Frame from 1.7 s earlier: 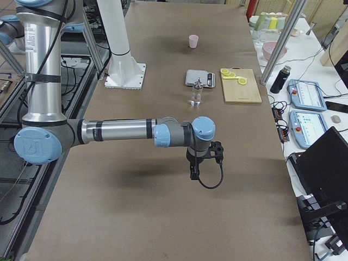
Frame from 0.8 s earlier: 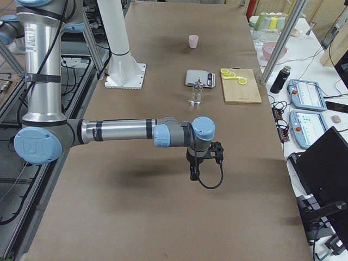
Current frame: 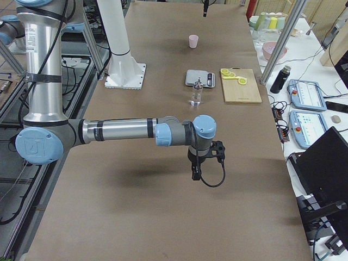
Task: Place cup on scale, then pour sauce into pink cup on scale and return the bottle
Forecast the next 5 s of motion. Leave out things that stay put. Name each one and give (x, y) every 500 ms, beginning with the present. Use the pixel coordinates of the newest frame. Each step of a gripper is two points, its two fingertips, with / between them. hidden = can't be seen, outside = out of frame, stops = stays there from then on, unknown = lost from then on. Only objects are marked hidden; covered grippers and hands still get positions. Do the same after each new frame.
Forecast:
pink plastic cup: (194, 41) (194, 41) (194, 41) (194, 41) (194, 41) (194, 41) (194, 41) (195, 41) (197, 40) (196, 47) (195, 57)
robot's left gripper: (204, 17)/(203, 20) (201, 23)/(200, 28) (198, 29)/(197, 33) (196, 32)/(195, 36) (194, 35)/(193, 39) (193, 37)/(192, 41) (193, 40)/(192, 42) (193, 40)/(193, 41) (195, 40)/(195, 40) (194, 44)/(194, 44) (192, 56)/(192, 56)

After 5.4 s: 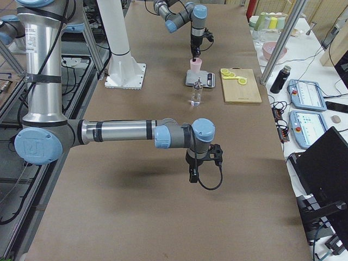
robot's left gripper: (194, 64)/(194, 64) (196, 68)/(196, 69) (195, 70)/(195, 70) (195, 68)/(196, 70) (194, 58)/(196, 64) (199, 39)/(200, 45) (207, 22)/(206, 27) (210, 15)/(209, 20) (210, 11)/(207, 16) stops
robot's right gripper: (190, 163)/(192, 180) (190, 163)/(191, 180) (190, 163)/(192, 180) (191, 163)/(192, 180) (193, 160)/(195, 177) (206, 141)/(212, 157) (204, 129)/(212, 144) (198, 110)/(205, 124) (196, 103)/(205, 115) (196, 97)/(206, 107) (187, 94)/(197, 102)

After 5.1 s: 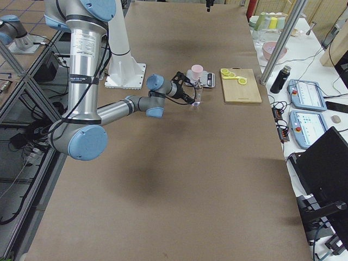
robot's right gripper: (185, 94)/(194, 102) (179, 92)/(188, 99) (179, 87)/(188, 94) (181, 89)/(189, 96) (184, 88)/(191, 97) (186, 92)/(193, 101) (188, 92)/(195, 100) (189, 89)/(196, 98) (191, 90)/(198, 98) (193, 91)/(200, 100) (194, 92)/(200, 101)

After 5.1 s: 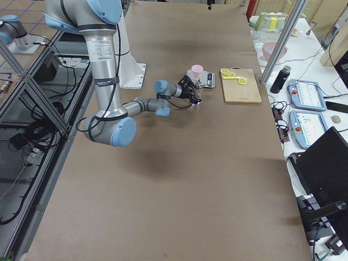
clear glass sauce bottle with metal spout: (197, 94) (197, 94) (197, 94) (198, 93) (198, 93) (198, 92) (198, 91) (199, 85) (198, 81) (196, 77) (196, 75)
robot's right gripper: (194, 92)/(201, 101) (195, 94)/(201, 102) (196, 92)/(202, 101) (197, 92)/(203, 100) (198, 92)/(203, 99) (198, 93)/(203, 99) (199, 91)/(204, 97) (199, 85)/(204, 91) (197, 81)/(202, 85) (196, 81)/(201, 83) (196, 80)/(201, 80)

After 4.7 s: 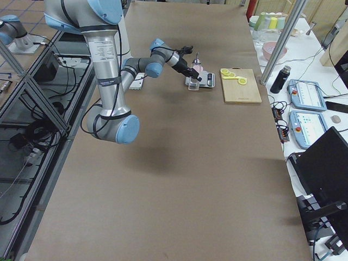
clear glass sauce bottle with metal spout: (195, 75) (197, 76) (198, 76) (200, 77) (202, 77) (204, 77) (203, 77) (202, 78) stops
robot's right gripper: (196, 80)/(201, 81) (196, 79)/(201, 78) (198, 81)/(204, 79) (202, 83)/(208, 80) (204, 83)/(210, 79) (205, 83)/(211, 78) (205, 83)/(210, 78) (203, 84)/(209, 78) stops

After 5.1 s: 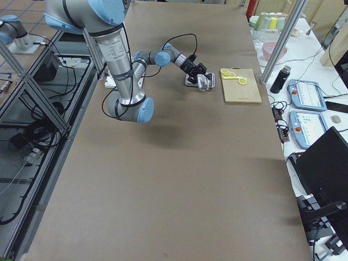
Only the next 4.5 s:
robot's right gripper: (204, 86)/(210, 79) (204, 86)/(210, 80) (206, 84)/(211, 78) (206, 85)/(212, 78) (207, 84)/(213, 77) (208, 84)/(213, 76) (207, 82)/(213, 75) (205, 82)/(210, 77) (202, 81)/(207, 79) (199, 81)/(205, 81)

